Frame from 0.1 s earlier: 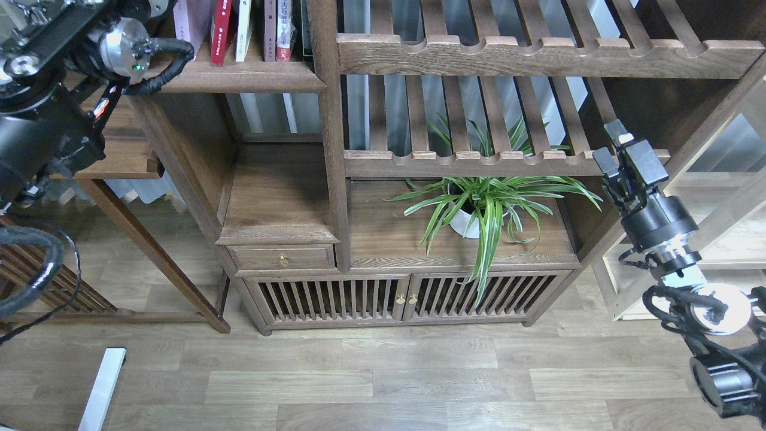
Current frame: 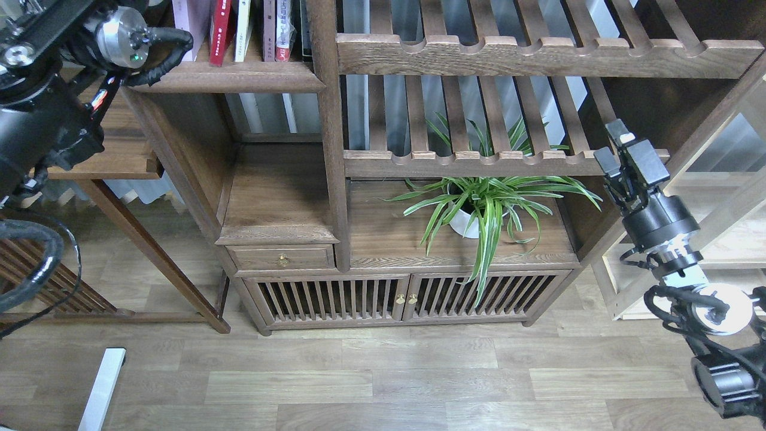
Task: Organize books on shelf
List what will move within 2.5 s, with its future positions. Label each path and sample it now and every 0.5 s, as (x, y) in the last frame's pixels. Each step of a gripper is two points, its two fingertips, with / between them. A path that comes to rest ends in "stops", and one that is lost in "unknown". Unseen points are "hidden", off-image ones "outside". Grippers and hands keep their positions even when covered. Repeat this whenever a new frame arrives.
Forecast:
robot's right gripper: (630, 127)/(577, 149) (629, 133)/(577, 155) (649, 119)/(592, 140) (690, 66)/(623, 85) (671, 51)/(606, 68) (626, 26)/(563, 40)

